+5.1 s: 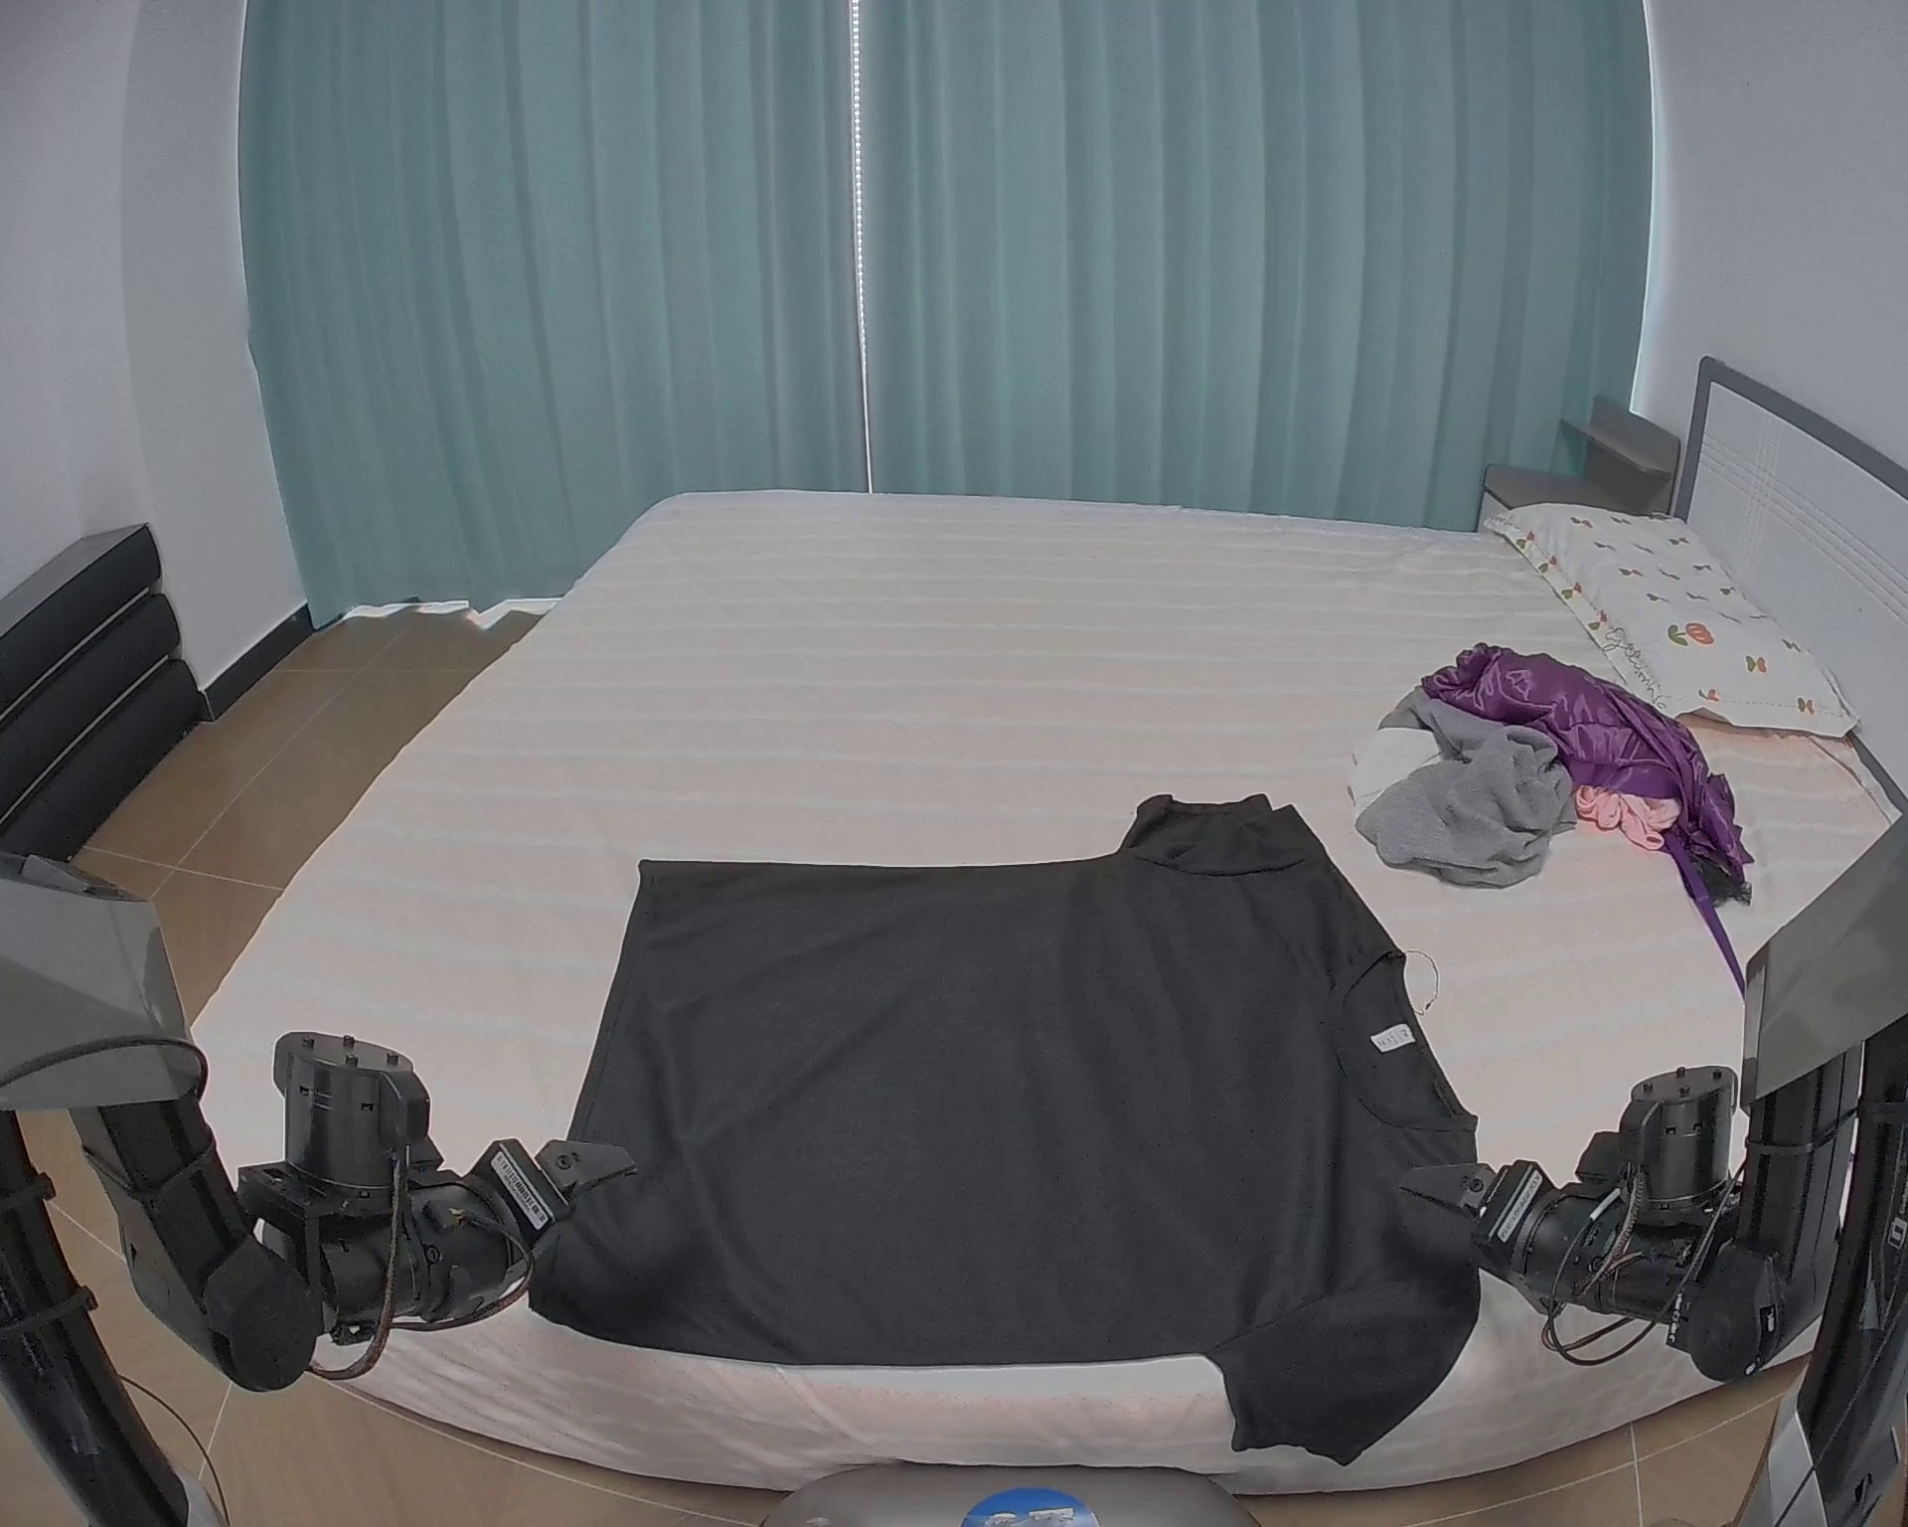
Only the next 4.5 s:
black T-shirt: (1026, 1112) (1027, 1098) (1028, 1083) (1028, 1070) stops
robot's left gripper: (540, 1249)/(624, 1160) (536, 1248)/(632, 1185) (535, 1256)/(639, 1215) (543, 1244)/(639, 1208) (559, 1243)/(566, 1241) stops
robot's right gripper: (1410, 1184)/(1478, 1255) (1410, 1184)/(1477, 1256) (1407, 1185)/(1475, 1256) (1407, 1184)/(1475, 1255) (1402, 1189)/(1471, 1258) (1404, 1200)/(1480, 1265) (1400, 1172)/(1475, 1236) (1438, 1185)/(1442, 1189) (1436, 1119)/(1440, 1123) (1402, 1076)/(1446, 1114)

